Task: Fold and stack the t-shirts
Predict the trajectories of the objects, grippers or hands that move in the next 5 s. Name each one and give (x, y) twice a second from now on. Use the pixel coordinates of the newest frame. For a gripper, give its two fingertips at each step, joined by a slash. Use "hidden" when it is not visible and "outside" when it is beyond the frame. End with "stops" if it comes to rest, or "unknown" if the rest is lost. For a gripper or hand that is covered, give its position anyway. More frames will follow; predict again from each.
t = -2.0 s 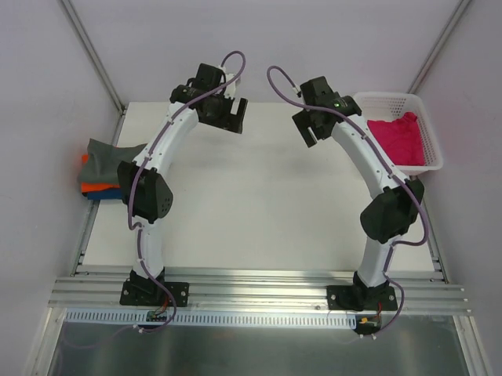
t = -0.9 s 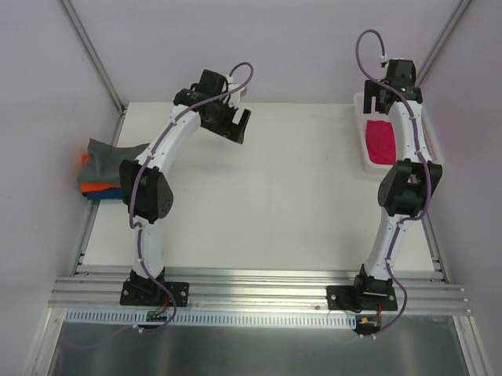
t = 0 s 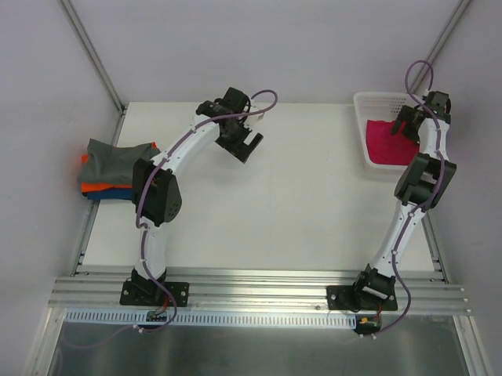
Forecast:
crimson t-shirt: (396, 141) (396, 141) (396, 141) (396, 141) (394, 142) (387, 140) (344, 117) (291, 172) (288, 182) stops
robot's left gripper: (224, 146)/(244, 161) (229, 144)/(248, 160) (231, 145)/(251, 160) (232, 143)/(252, 158) (233, 142)/(253, 157) (235, 139)/(256, 155) (183, 101)/(210, 106) (156, 90)/(185, 91) (166, 90)/(193, 91) (170, 96)/(197, 98) (171, 97)/(197, 98)
robot's right gripper: (393, 134)/(414, 143) (386, 140)/(404, 151) (399, 135)/(420, 143) (398, 146)/(420, 154) (391, 160)/(409, 167) (392, 149)/(392, 149) (344, 96)/(344, 96) (319, 134)/(338, 133) (299, 148)/(316, 147) (291, 153)/(308, 153) (289, 162)/(296, 162)

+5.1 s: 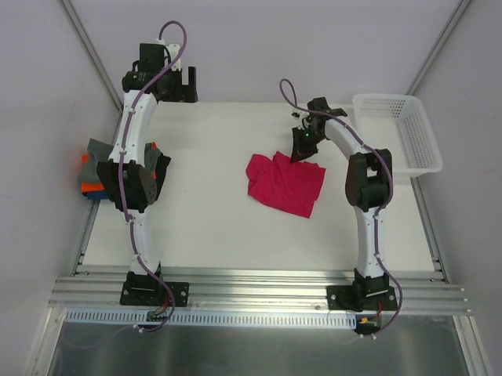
crimson t-shirt: (285, 183) (286, 177) (279, 184) (272, 208) (272, 208) (272, 208) (273, 200) (283, 147) (296, 93) (292, 141) (287, 166)
robot's left gripper: (171, 97)/(197, 99) (164, 97)/(191, 97) (162, 87)/(188, 87) (165, 82)/(191, 83) (167, 92)/(192, 92) (167, 90)/(192, 89) stops
robot's right gripper: (292, 162)/(292, 162) (293, 149)/(293, 149) (267, 185)/(267, 185) (265, 179)/(279, 174) (281, 184)/(297, 176) (300, 174)/(312, 168) (302, 166)/(302, 166) (301, 65)/(301, 65) (301, 57)/(301, 57) (293, 121)/(293, 121) (284, 155)/(298, 143)

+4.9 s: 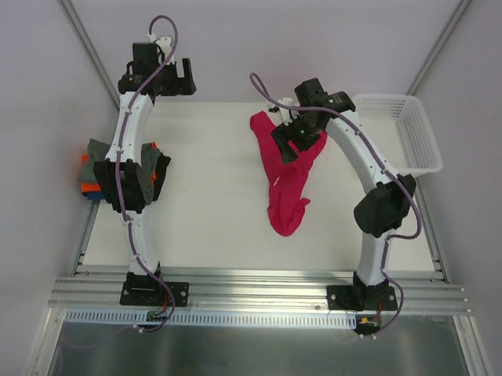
crimson t-shirt: (287, 166) (287, 166) (287, 166) (287, 166) (287, 166) (288, 167) (294, 170) (295, 174) (296, 171) (297, 171) (303, 171)
robot's right gripper: (285, 163)/(299, 150) (283, 165)/(297, 156) (295, 161)/(308, 154) (286, 155)/(297, 151) (284, 160)/(295, 157) (290, 156)/(290, 156) (301, 152)/(301, 152) (283, 181)/(289, 174) (279, 169)/(287, 156) (269, 195)/(273, 183) (294, 182)/(294, 182)

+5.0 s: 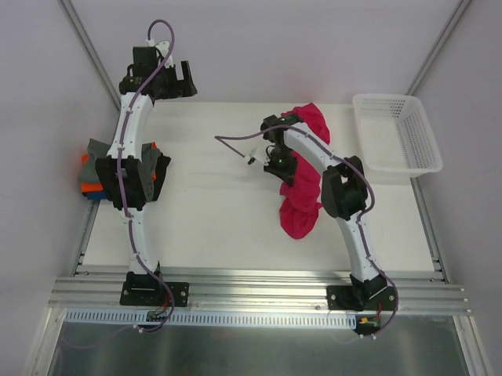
robot's left gripper: (172, 93)/(196, 91) (173, 91)/(197, 88) (174, 91)/(198, 88) (176, 91)/(200, 88) (176, 91)/(200, 88) (176, 91)/(200, 88) (178, 93)/(202, 91) (180, 94)/(204, 92) (180, 95)/(204, 92) stops
robot's right gripper: (291, 185)/(291, 185) (337, 165)/(341, 160) (332, 173)/(337, 166) (321, 188)/(324, 183) (329, 189)/(333, 185) (333, 189)/(336, 185) (327, 184)/(330, 180) (322, 183)/(327, 179) (321, 173)/(321, 173) (324, 158)/(324, 158) (291, 153)/(291, 153)

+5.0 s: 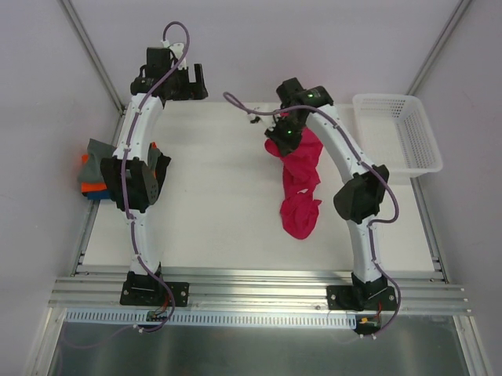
crimson t-shirt: (300, 170) (285, 179) (285, 179) (283, 182) (282, 182) (276, 182) stops
robot's left gripper: (182, 94)/(207, 94) (165, 86)/(193, 86) (176, 89)/(203, 92) (175, 89)/(203, 91) (164, 84)/(192, 85) (156, 83)/(186, 83) (152, 82)/(181, 82) (149, 90)/(178, 91) (147, 90)/(176, 91) (146, 95)/(176, 96) (143, 103)/(172, 104)
robot's right gripper: (284, 155)/(284, 155) (283, 164)/(283, 164) (304, 156)/(304, 156) (268, 164)/(268, 164) (268, 156)/(268, 156) (251, 184)/(255, 168) (255, 163)/(262, 146) (239, 148)/(250, 138) (228, 164)/(235, 157) (226, 165)/(234, 159) (225, 166)/(232, 160)

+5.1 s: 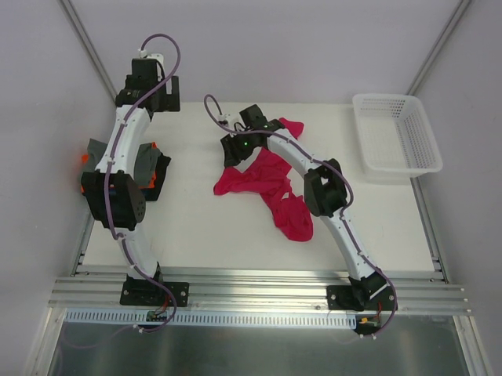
crimson t-shirt: (274, 183) (274, 183) (280, 175) (291, 170) (298, 172) (304, 175) (307, 178) (301, 181) stops
robot's left gripper: (143, 104)/(172, 105) (142, 105)/(171, 106) (161, 109)/(187, 110) (209, 105)/(228, 108) (264, 130)/(277, 132) (271, 150)/(282, 147) (279, 169)/(290, 163) (246, 183)/(260, 171) (238, 160)/(256, 158) (244, 157)/(260, 155) (242, 168)/(258, 164)
robot's right gripper: (225, 166)/(232, 161) (227, 162)/(227, 162) (261, 124)/(261, 124) (307, 105)/(307, 105) (369, 133)/(369, 133) (378, 136)/(378, 136) (378, 135)/(378, 135) (384, 133)/(384, 133) (380, 130)/(380, 130) stops

